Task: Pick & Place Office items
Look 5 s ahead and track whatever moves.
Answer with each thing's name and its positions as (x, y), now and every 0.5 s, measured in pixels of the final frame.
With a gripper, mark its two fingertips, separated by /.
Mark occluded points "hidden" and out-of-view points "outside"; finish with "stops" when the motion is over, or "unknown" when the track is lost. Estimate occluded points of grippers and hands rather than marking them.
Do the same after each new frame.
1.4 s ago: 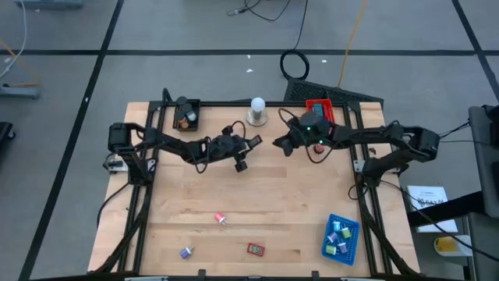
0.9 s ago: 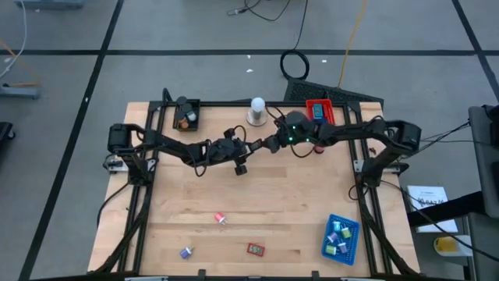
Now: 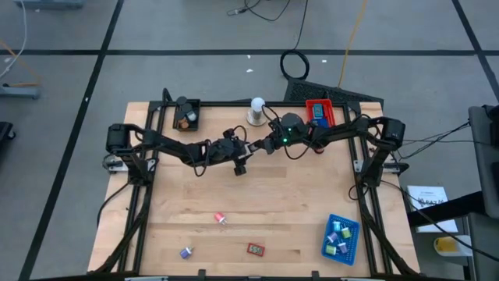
small dark rectangular box: (253, 147) (276, 138) (298, 130) (320, 122) (320, 122) (320, 123) hidden hidden (320, 123) stops
robot's left gripper: (250, 142)/(253, 153) (244, 135)/(248, 147) (246, 139)/(248, 145) (246, 140)/(247, 145) (247, 143)/(248, 147) (247, 144)/(248, 149) (244, 148)/(245, 152) (246, 178)/(246, 178) (238, 212)/(236, 220) (223, 211)/(218, 228) (223, 216)/(221, 224)
robot's right gripper: (255, 144)/(256, 143) (276, 127)/(277, 126) (319, 115)/(321, 114) (317, 118)/(319, 118) (318, 116)/(323, 115) (322, 113)/(328, 110) (301, 113)/(301, 112) (292, 121)/(292, 121) (285, 147)/(285, 147) (286, 153)/(286, 153) (286, 153)/(286, 153)

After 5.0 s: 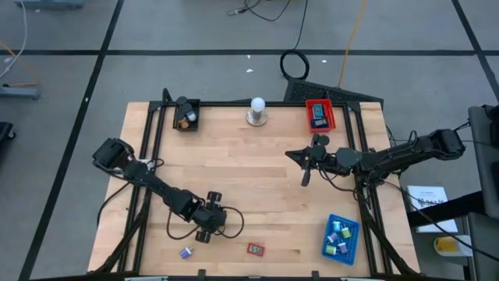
robot's left gripper: (223, 216)/(221, 224) (262, 196)/(262, 203) (273, 196)/(273, 202) (266, 191)/(265, 206) (258, 189)/(258, 191) (247, 185)/(247, 185) (236, 179)/(236, 180) stops
robot's right gripper: (286, 153)/(286, 153) (286, 152)/(286, 152) (286, 149)/(286, 149) (286, 150)/(286, 150) (286, 150)/(286, 149) (284, 157)/(284, 157) (280, 176)/(281, 176) (277, 204)/(280, 195) (274, 207)/(278, 197) stops

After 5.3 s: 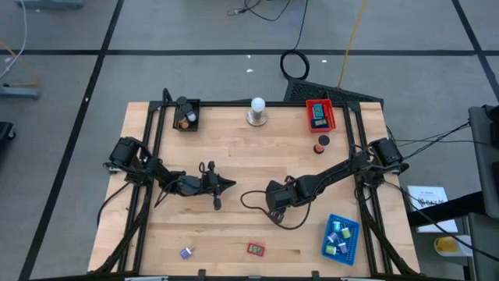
pink spool: hidden hidden (320, 235) hidden hidden hidden hidden (339, 236) stops
robot's right gripper: (274, 204)/(276, 199) (291, 218)/(294, 212) (342, 244)/(347, 239) (344, 247)/(349, 242) (342, 255)/(350, 248) (341, 258)/(347, 254) (346, 255)/(346, 255) (333, 232)/(333, 232) (303, 192)/(304, 192) (286, 185)/(286, 185) (281, 181)/(281, 181)

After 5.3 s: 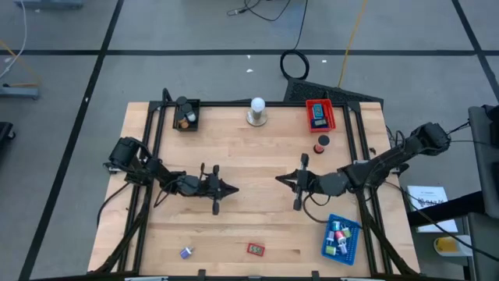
red bottle with black cap: (321, 144) (321, 144) (321, 144) hidden hidden hidden (277, 151) (248, 159) stops
robot's left gripper: (239, 190)/(239, 190) (239, 190)/(239, 191) (239, 190)/(239, 191) (239, 191)/(239, 191) (239, 191)/(239, 191) (233, 183)/(233, 183) (222, 172)/(222, 173) (222, 173)/(222, 174) (222, 175)/(222, 176) (222, 176)/(222, 177) (229, 177)/(229, 178)
robot's right gripper: (276, 178)/(276, 177) (279, 168)/(279, 168) (319, 152)/(323, 150) (321, 147)/(335, 141) (317, 143)/(329, 139) (316, 143)/(322, 140) (275, 152)/(280, 148) (242, 161)/(245, 155) (242, 164)/(246, 155) (241, 158)/(247, 145) (264, 161)/(266, 153)

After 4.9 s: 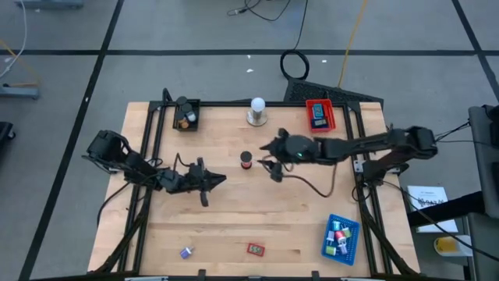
robot's left gripper: (226, 177)/(226, 178) (238, 167)/(238, 168) (236, 154)/(237, 156) (245, 148)/(253, 158) (245, 148)/(254, 161) (245, 153)/(252, 163) (238, 145)/(244, 153) (198, 122)/(207, 127) (186, 113)/(195, 117) (187, 118)/(196, 122) (187, 119)/(199, 123)
robot's right gripper: (257, 160)/(260, 149) (281, 163)/(281, 162) stops

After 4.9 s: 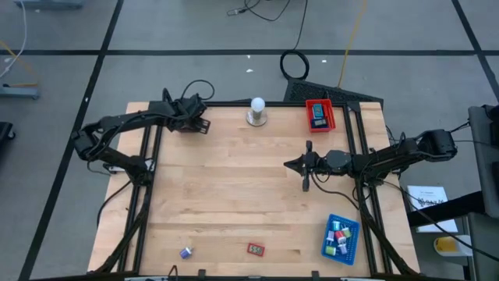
robot's left gripper: (188, 119)/(198, 123) (186, 117)/(199, 122) (187, 116)/(199, 121) (190, 115)/(200, 121) (229, 153)/(229, 153) (234, 192)/(234, 192) (239, 198)/(239, 198) (238, 196)/(238, 198) (237, 197)/(237, 198) (238, 194)/(238, 195) (238, 193)/(238, 194)
robot's right gripper: (284, 164)/(284, 164) (284, 164)/(284, 164) (284, 164)/(284, 164) (284, 164)/(284, 164) (284, 165)/(284, 165) (277, 172)/(277, 172) (267, 215)/(267, 214) (261, 252)/(264, 242) (260, 257)/(262, 244) (258, 258)/(261, 245) (260, 252)/(262, 244)

